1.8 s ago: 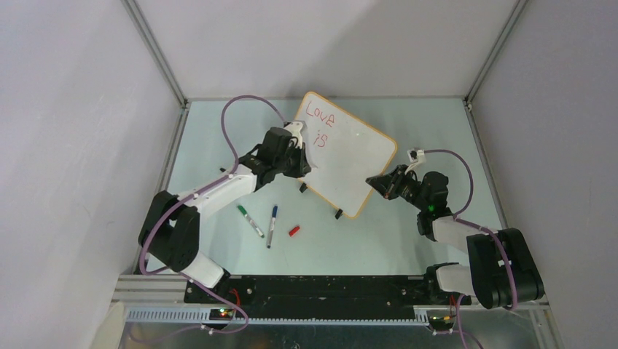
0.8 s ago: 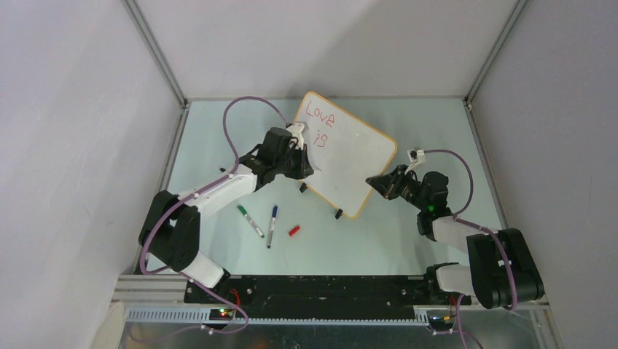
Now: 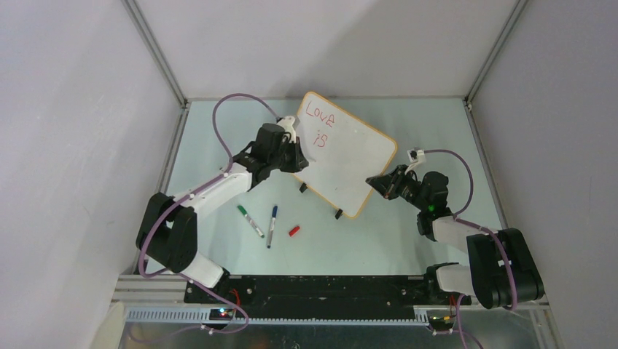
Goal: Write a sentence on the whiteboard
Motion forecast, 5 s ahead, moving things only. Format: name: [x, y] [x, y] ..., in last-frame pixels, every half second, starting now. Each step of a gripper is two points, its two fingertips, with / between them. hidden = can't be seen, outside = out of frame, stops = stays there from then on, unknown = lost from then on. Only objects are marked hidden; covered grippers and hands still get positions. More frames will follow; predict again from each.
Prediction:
red marker: [302, 162] [302, 162] [303, 163] [305, 165] [306, 166] [307, 163] [303, 159] [302, 158] [303, 148] [304, 154] [304, 160]
robot's left gripper: [305, 163]/[307, 163] [306, 163]/[307, 163] [307, 165]/[308, 165] [308, 166]/[309, 166] [309, 167]/[310, 167] [311, 165]/[312, 165] [305, 161]/[306, 161] [306, 160]/[307, 160] [304, 140]/[305, 140] [301, 159]/[303, 159] [305, 163]/[306, 163]

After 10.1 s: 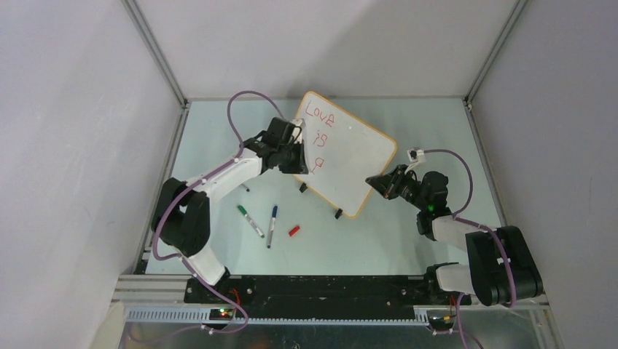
red marker: [302, 167] [305, 169] [300, 159] [290, 162] [285, 170] [279, 171] [280, 172] [287, 171] [297, 175] [303, 175] [308, 174]
robot's left gripper: [306, 172]/[307, 172] [309, 174]/[310, 174] [304, 162]/[305, 162] [291, 163]/[292, 163] [288, 167]/[289, 167] [281, 165]/[282, 165] [281, 169]/[282, 169] [288, 168]/[289, 168] [302, 172]/[303, 172] [307, 173]/[308, 173] [311, 174]/[312, 174]

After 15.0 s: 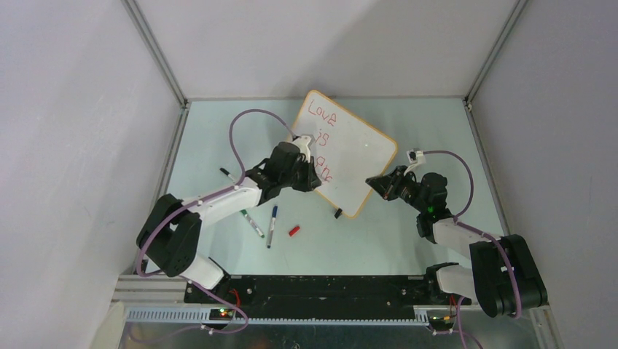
red marker: [316, 180] [319, 176] [321, 171] [323, 167] [323, 167] [325, 166] [326, 167] [326, 169] [325, 175] stops
robot's left gripper: [319, 182]/[320, 183] [322, 177]/[323, 178] [325, 173]/[326, 173] [326, 168]/[327, 168] [327, 167]/[328, 168] [329, 166]/[330, 166] [330, 169]/[331, 169] [330, 171]/[331, 171] [328, 176]/[329, 177] stops

